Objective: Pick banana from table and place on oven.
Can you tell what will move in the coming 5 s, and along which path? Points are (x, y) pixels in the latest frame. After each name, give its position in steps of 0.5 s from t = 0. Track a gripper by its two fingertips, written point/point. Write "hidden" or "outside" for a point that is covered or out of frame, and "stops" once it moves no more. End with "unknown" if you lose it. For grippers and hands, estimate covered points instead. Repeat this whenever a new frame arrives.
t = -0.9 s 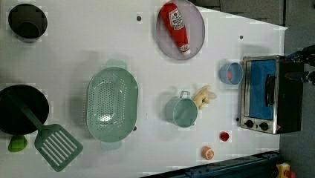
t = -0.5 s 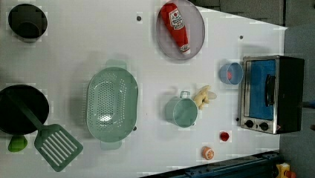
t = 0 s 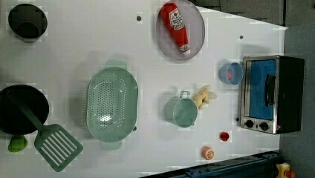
peeled yellow toy banana: (202, 97) (202, 97) (202, 97) (202, 98) (202, 97) (205, 103) (252, 101) (304, 99) (308, 100) (302, 108) (295, 101)
black robot gripper: outside (225, 83)/(237, 100) (211, 86)/(222, 101) (198, 88)/(210, 103) (196, 89)/(206, 98) (202, 95)/(211, 100) (249, 89)/(259, 96) outside (306, 89)/(314, 96) (302, 97)/(310, 103) (301, 92)/(311, 104)

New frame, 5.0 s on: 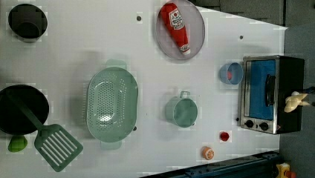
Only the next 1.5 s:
black robot gripper: (301, 91)/(312, 104) (310, 88)/(314, 107) (301, 74)/(312, 94) (286, 80)/(295, 101)

